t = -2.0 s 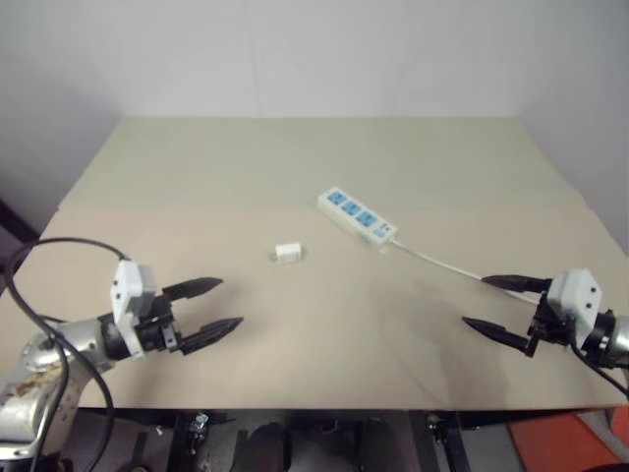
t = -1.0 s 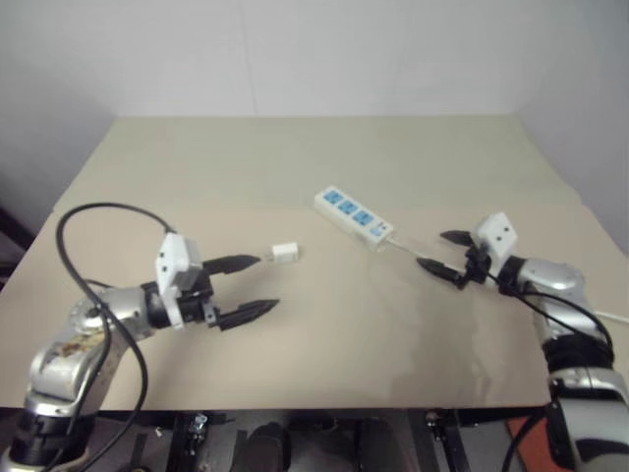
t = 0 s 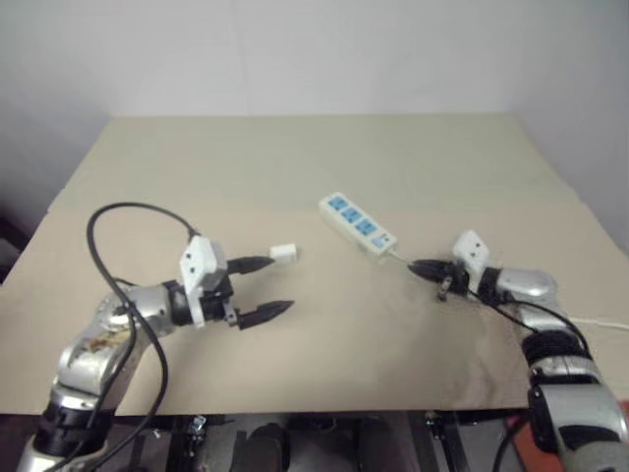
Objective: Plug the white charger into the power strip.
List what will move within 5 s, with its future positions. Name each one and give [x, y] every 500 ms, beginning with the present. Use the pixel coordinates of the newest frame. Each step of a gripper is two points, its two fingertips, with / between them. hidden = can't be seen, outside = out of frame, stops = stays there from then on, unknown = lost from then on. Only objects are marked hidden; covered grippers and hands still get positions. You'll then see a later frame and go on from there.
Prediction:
white power strip with blue sockets: [358, 225] [376, 249] [390, 268] [384, 261] [378, 258] [377, 255] [374, 255] [374, 263] [371, 299] [314, 314] [298, 316]
left gripper: [275, 260]/[295, 302] [272, 267]/[290, 308] [269, 275]/[285, 317] [271, 277]/[286, 320] [271, 276]/[287, 319] [270, 277]/[287, 319] [275, 276]/[293, 318] [276, 268]/[294, 309] [281, 233]/[300, 272] [279, 231]/[298, 253] [277, 236]/[294, 253]
right gripper: [412, 263]/[407, 266] [438, 277]/[424, 297] [455, 289]/[433, 319] [439, 279]/[412, 299] [422, 276]/[398, 298] [423, 263]/[397, 282] [408, 257]/[382, 281] [408, 263]/[388, 287] [406, 289]/[397, 322] [348, 295]/[345, 332] [331, 296]/[330, 334]

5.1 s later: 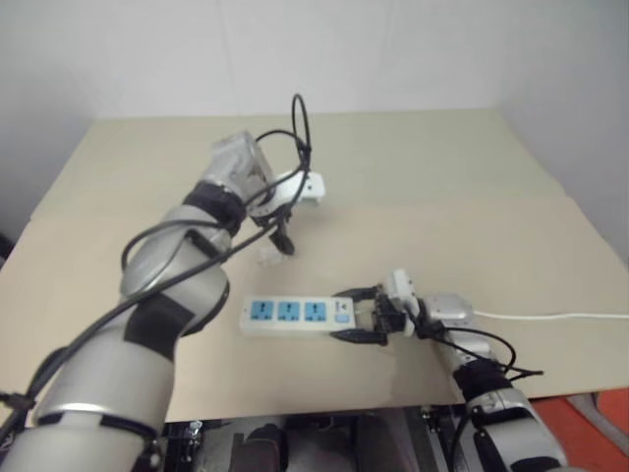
white charger: [271, 256] [270, 256] [269, 256] [269, 256] [269, 254] [307, 208] [307, 254] [319, 280] [322, 298] [322, 307] [323, 310]
left gripper: [276, 237]/[293, 255] [277, 244]/[293, 265] [273, 250]/[287, 272] [276, 250]/[290, 267] [278, 250]/[286, 259] [326, 184]/[330, 198] [316, 230]/[320, 244] [328, 258]/[331, 273] [333, 278]/[334, 295] [334, 288]/[332, 304] [335, 291]/[333, 307]

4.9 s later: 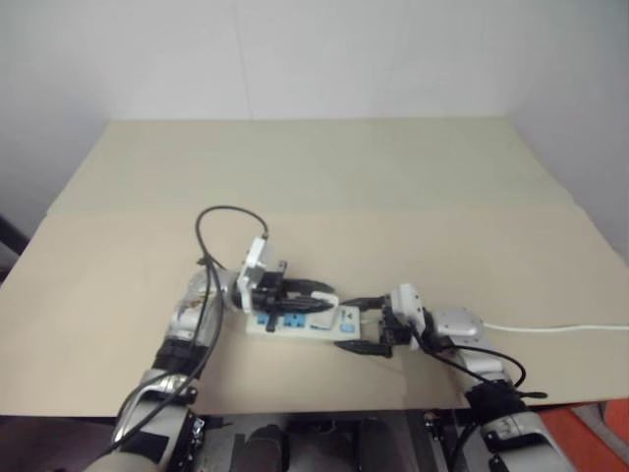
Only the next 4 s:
left gripper: [335, 291]/[333, 307] [336, 290]/[334, 306] [332, 292]/[330, 308] [331, 294]/[330, 311] [335, 298]/[334, 315] [333, 302]/[332, 319] [326, 305]/[324, 327] [316, 305]/[310, 342] [303, 304]/[297, 348]

